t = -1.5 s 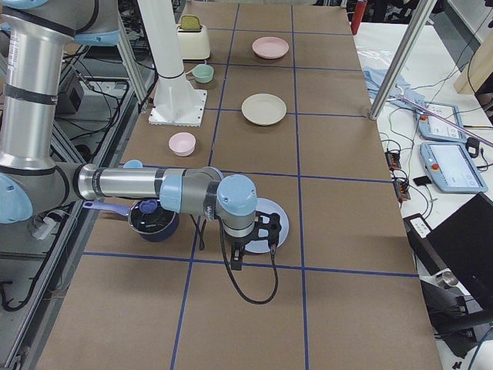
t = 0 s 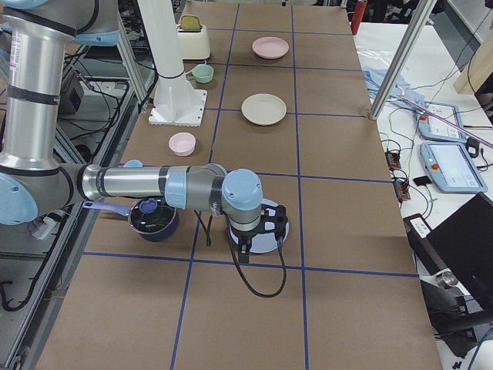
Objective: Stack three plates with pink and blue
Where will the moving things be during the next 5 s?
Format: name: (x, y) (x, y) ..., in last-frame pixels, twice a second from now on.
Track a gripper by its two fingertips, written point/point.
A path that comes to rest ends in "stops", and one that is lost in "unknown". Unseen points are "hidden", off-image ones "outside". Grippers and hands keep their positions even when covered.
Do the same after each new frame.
pink plate: (270, 47) (270, 47) (270, 47) (270, 47) (270, 47) (269, 48) (270, 45) (273, 42) (280, 42) (279, 52) (275, 63)
robot's left gripper: (288, 2)/(284, 8) (280, 16)/(279, 21) (273, 29)/(274, 34) (269, 39)/(270, 44) (269, 44)/(269, 45) (269, 43)/(269, 44) (268, 41)/(268, 41) (271, 32)/(271, 32) (276, 31)/(277, 31) (273, 43)/(273, 43) (267, 55)/(267, 55)
robot's right gripper: (248, 228)/(246, 256) (248, 230)/(245, 259) (250, 229)/(248, 257) (251, 228)/(250, 256) (252, 224)/(251, 252) (253, 222)/(252, 251) (253, 222)/(252, 250) (256, 229)/(256, 256) (259, 240)/(260, 266) (256, 241)/(256, 266) (253, 242)/(253, 266)

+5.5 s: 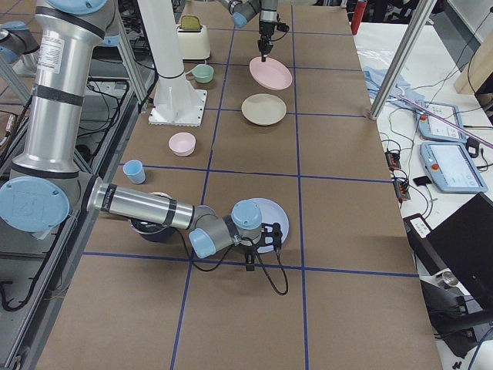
pink plate: (270, 73) (267, 82) (264, 91) (262, 98) (263, 103) (264, 106) stops
blue plate: (259, 226) (255, 224) (251, 222) (249, 218) (255, 208) (261, 196) (269, 176) (275, 156) (270, 136) (266, 116) (263, 105)
robot's left gripper: (264, 68)/(264, 68) (263, 72)/(264, 72) (259, 80)/(259, 80) (255, 89)/(255, 89) (255, 90)/(255, 90) (257, 89)/(260, 91) (263, 79)/(270, 82) (270, 64)/(276, 68) (275, 53)/(280, 57) (278, 48)/(283, 53) (279, 47)/(283, 53)
robot's right gripper: (251, 241)/(251, 265) (250, 243)/(250, 265) (250, 246)/(250, 259) (251, 239)/(251, 241) (255, 232)/(255, 233) (259, 221)/(259, 223) (266, 199)/(266, 200) (273, 167)/(273, 168) (271, 136)/(271, 137) (265, 120)/(265, 121) (262, 116)/(262, 117)

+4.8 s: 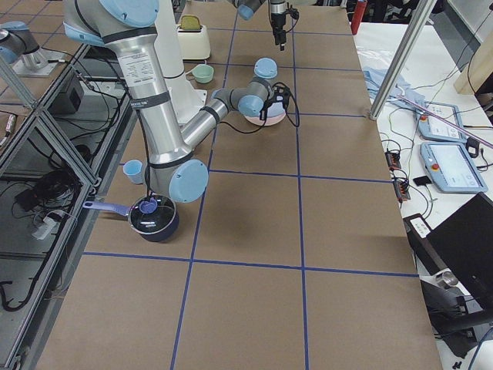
robot's left gripper: (278, 47)/(283, 52) (279, 48)/(283, 53) (279, 48)/(283, 53) (279, 47)/(283, 53) (282, 39)/(285, 45) (288, 17)/(286, 25) outside outside outside outside outside
robot's right gripper: (263, 117)/(263, 118) (263, 116)/(263, 117) (264, 115)/(264, 116) (265, 108)/(264, 119) (279, 114)/(277, 130) (286, 147)/(290, 163) (279, 188)/(286, 209) (272, 209)/(279, 233) (261, 221)/(265, 246) (256, 229)/(257, 255) (257, 232)/(255, 259)

